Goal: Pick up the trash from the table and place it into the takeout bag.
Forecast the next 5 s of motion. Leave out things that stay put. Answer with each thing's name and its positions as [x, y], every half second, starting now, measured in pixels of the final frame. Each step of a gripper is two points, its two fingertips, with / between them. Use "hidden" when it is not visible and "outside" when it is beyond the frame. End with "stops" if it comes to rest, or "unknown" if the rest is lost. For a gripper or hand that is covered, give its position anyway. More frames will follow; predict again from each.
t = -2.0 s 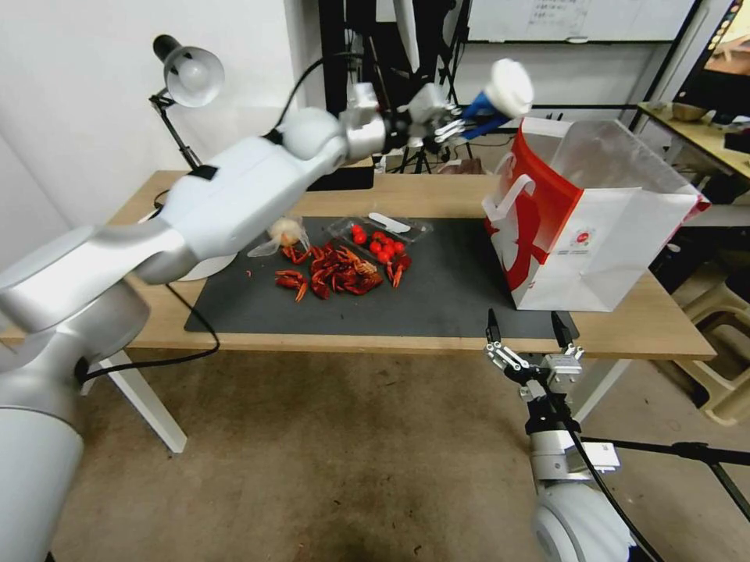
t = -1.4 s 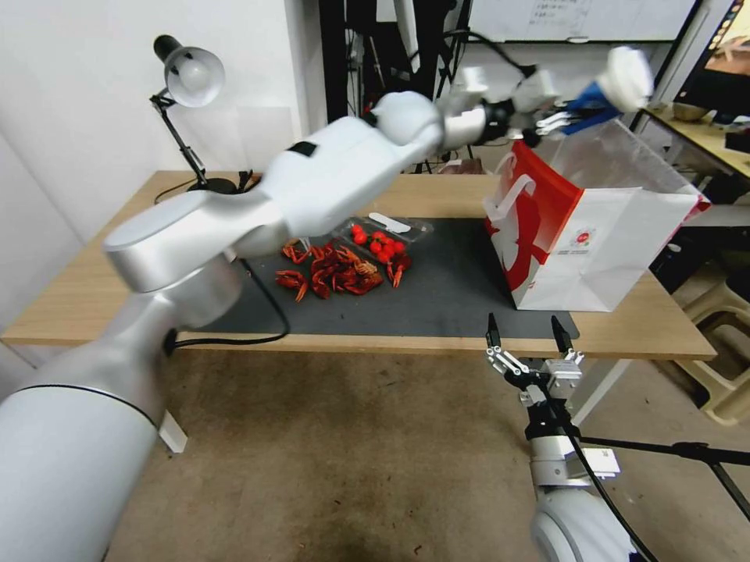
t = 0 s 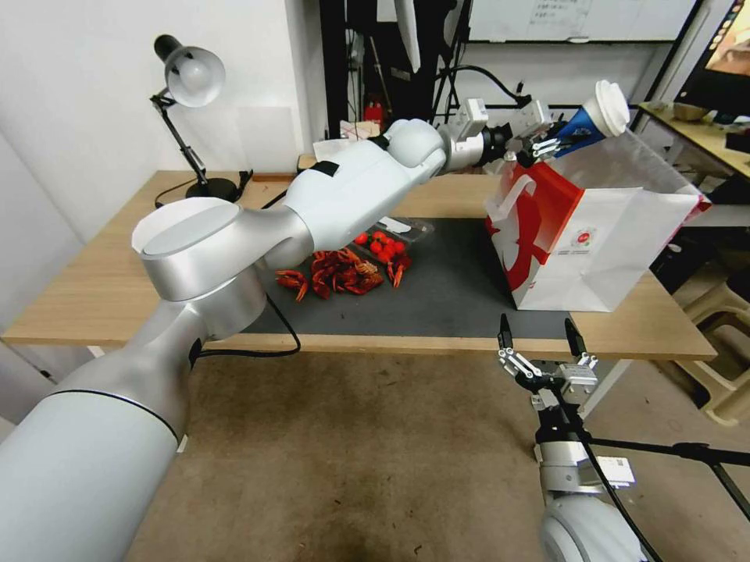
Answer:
robot's left gripper: [582, 131]/[585, 138] [578, 100]/[595, 134] [556, 54]/[601, 90] [383, 64]/[426, 83] [237, 66]/[283, 73] [198, 132]/[247, 134] [187, 190]/[238, 191] [170, 247]/[223, 246] [182, 296]/[236, 295] [184, 325]/[239, 325] [197, 316]/[251, 320]
robot's right gripper: [563, 320]/[503, 317] [564, 319]/[504, 316] [571, 321]/[509, 317] [566, 327]/[505, 323] [558, 331]/[497, 328] [558, 332]/[498, 329] [554, 329]/[494, 326] [553, 330]/[493, 328] stops

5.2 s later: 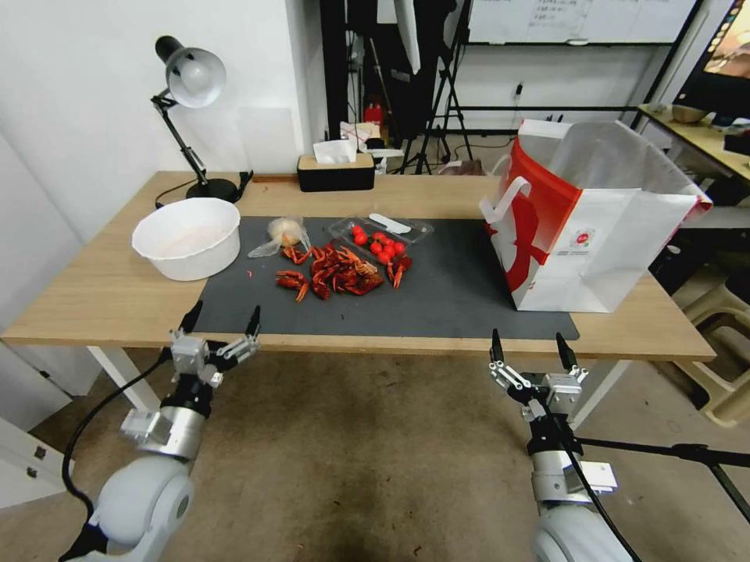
crumpled stained plastic glove: [284, 235] [284, 235] [284, 235] [284, 235] [284, 235] [284, 235] [284, 235] [284, 235] [286, 232] [288, 229] [327, 182]
robot's left gripper: [205, 302]/[259, 307] [220, 264]/[271, 274] [226, 217]/[273, 226] [252, 194]/[294, 201] [262, 187]/[301, 195] [270, 210]/[304, 222] [272, 217]/[300, 227] [279, 223]/[300, 231] [287, 231]/[292, 233] [292, 226]/[292, 226] [317, 180]/[317, 180]

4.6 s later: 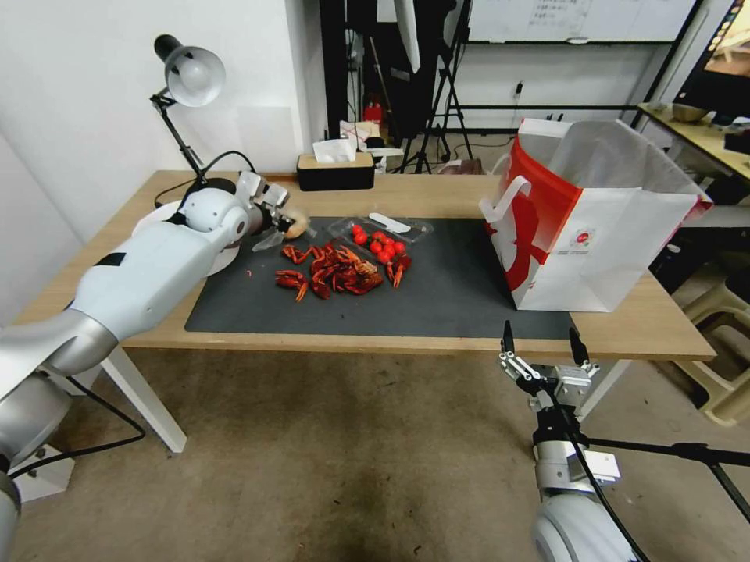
crumpled stained plastic glove: [288, 228] [337, 171] [445, 117] [544, 105] hidden hidden hidden hidden hidden hidden hidden
robot's left gripper: [293, 221]/[293, 221] [337, 162]/[337, 162] [455, 103]/[455, 103] [543, 96]/[544, 96] [612, 138]/[612, 138] [589, 134]/[615, 148] [563, 108]/[611, 130] [448, 81]/[492, 92] [374, 112]/[415, 118] [306, 135]/[346, 141] [263, 176]/[302, 182]

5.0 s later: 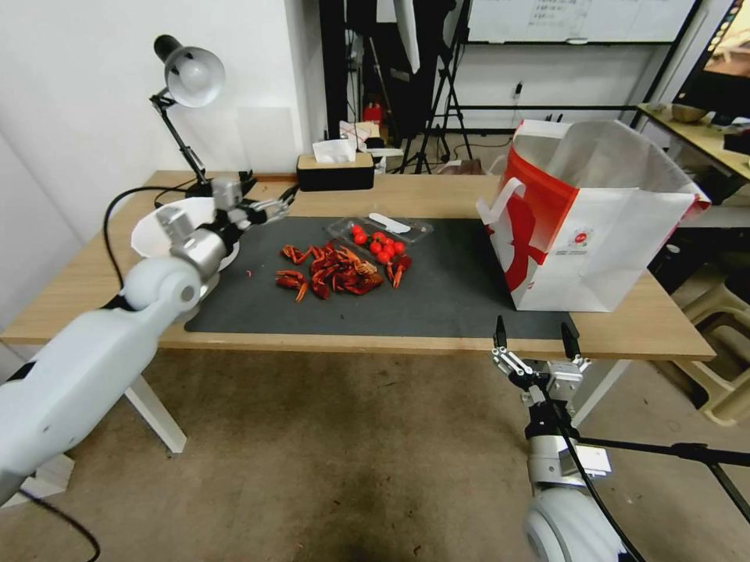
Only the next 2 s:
robot's left gripper: [263, 176]/[302, 182] [226, 199]/[268, 204] [221, 240]/[269, 248] [219, 286]/[271, 292] [209, 318]/[263, 321]

